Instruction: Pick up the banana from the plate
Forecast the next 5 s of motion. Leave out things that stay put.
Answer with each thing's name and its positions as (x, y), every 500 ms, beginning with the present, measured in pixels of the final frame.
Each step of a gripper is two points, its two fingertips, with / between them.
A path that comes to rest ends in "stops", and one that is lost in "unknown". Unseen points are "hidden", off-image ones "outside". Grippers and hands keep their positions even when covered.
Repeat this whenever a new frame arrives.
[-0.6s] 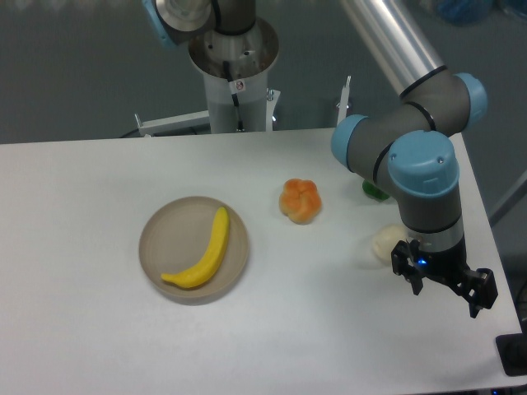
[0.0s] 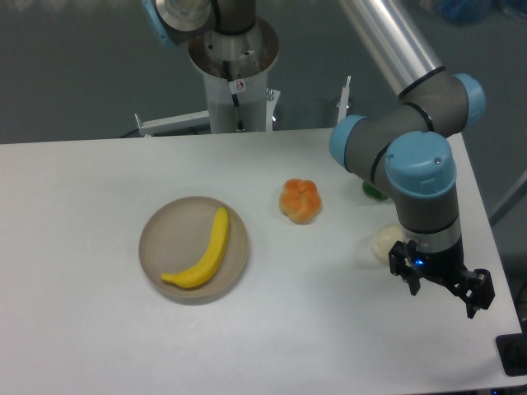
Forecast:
yellow banana: (203, 255) (203, 255) (203, 255) (203, 255) (203, 255) (203, 255) (202, 255) (207, 256) (221, 259) (288, 256) (333, 254)
gripper: (471, 314)/(418, 293) (437, 313)/(386, 292) (376, 271)/(330, 255) (281, 260)/(238, 246) (231, 253)/(193, 237) (230, 255)/(192, 239) (224, 257)/(199, 246) (219, 256)/(206, 250) (233, 261)/(220, 255) (316, 256)/(302, 250) (364, 257)/(348, 250)

